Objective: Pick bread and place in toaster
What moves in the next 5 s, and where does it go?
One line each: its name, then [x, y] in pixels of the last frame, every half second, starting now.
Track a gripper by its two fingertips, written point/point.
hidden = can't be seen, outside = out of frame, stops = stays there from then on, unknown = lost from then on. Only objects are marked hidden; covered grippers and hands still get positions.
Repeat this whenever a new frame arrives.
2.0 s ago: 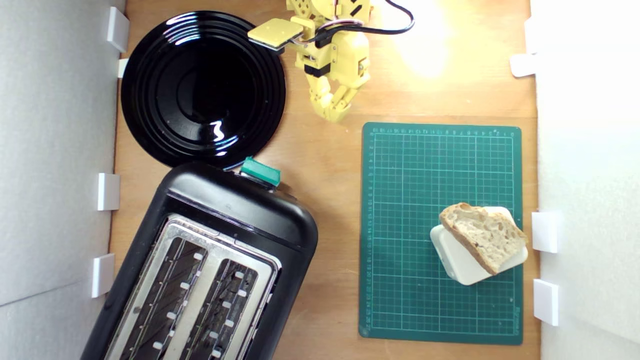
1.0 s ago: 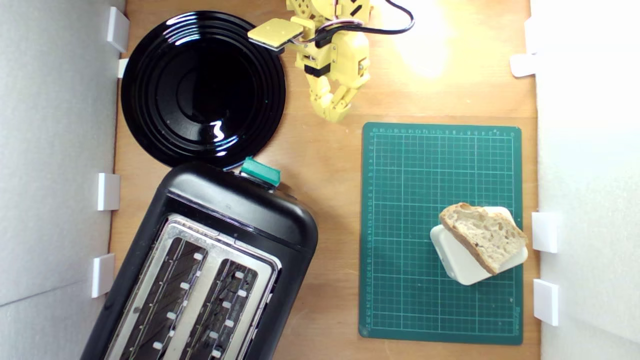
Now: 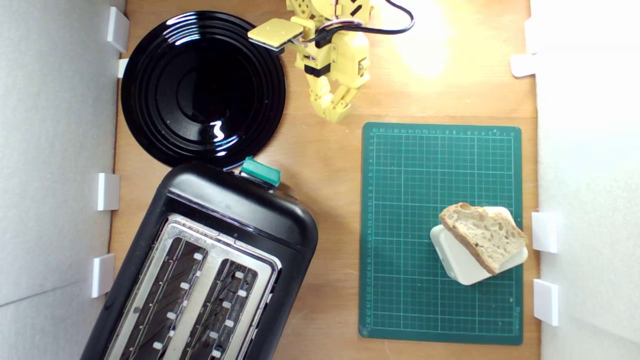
yellow robot gripper: [326, 116]/[333, 120] [320, 117]/[327, 121] [321, 120]/[328, 124] [326, 128]/[334, 133] [349, 145]/[357, 149] [382, 156]/[391, 160] [401, 160]/[410, 162] [411, 181]/[419, 184] [412, 181]/[425, 187] [418, 182]/[445, 192] [429, 188]/[460, 198]

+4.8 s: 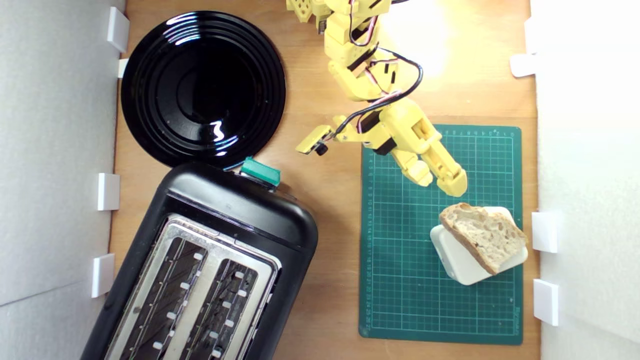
slice of bread: [483, 236] [483, 236] [483, 236] [483, 236] [483, 236] [483, 236] [484, 236] [486, 235] [487, 235] [482, 244] [490, 262]
yellow robot gripper: [428, 184]/[458, 194] [431, 193]/[463, 204] [434, 205]/[467, 215] [441, 211]/[474, 221] [444, 211]/[479, 221] [445, 213]/[481, 224] [445, 215]/[480, 226] [447, 216]/[472, 224] [447, 216]/[469, 223] [443, 221]/[466, 230] [445, 229]/[471, 239]

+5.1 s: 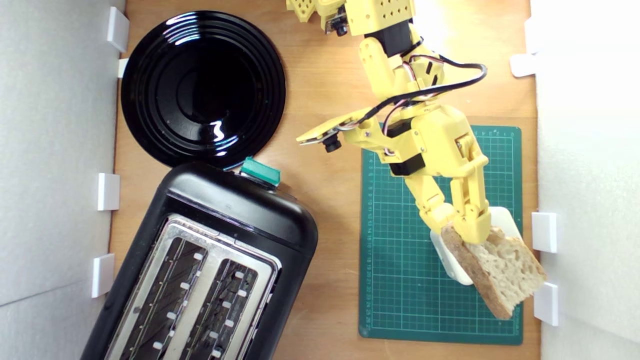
slice of bread: [493, 268] [475, 268] [422, 261] [329, 245] [236, 229] [176, 221] [162, 220] [165, 218] [168, 230] [162, 246] [161, 263]
yellow robot gripper: [446, 231]/[473, 241] [414, 215]/[463, 219] [360, 199]/[418, 203] [280, 184]/[334, 195] [201, 169]/[250, 187] [149, 164]/[195, 187] [135, 168]/[178, 192] [137, 168]/[180, 191] [140, 184]/[181, 206] [135, 203]/[175, 225] [135, 224]/[174, 245]

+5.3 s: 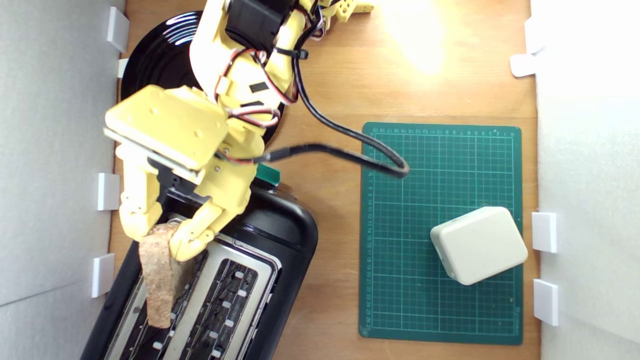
slice of bread: [164, 272] [166, 279] [167, 284] [166, 296] [174, 289] stops
yellow robot gripper: [139, 237]/[177, 256] [142, 245]/[180, 264] [146, 251]/[181, 272] [144, 264]/[180, 288] [145, 267]/[190, 297] [144, 264]/[199, 292] [149, 198]/[208, 228] [254, 174]/[292, 193] [306, 151]/[325, 163] [316, 131]/[329, 139] [321, 125]/[331, 130]

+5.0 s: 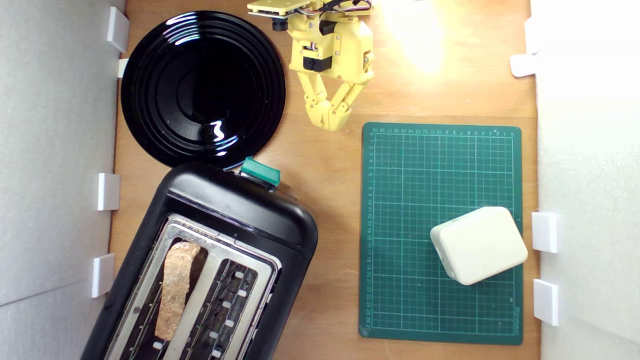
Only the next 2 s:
yellow robot gripper: [321, 125]/[331, 130] [323, 124]/[333, 129] [330, 119]/[338, 124] [333, 116]/[340, 120] [334, 115]/[341, 119]

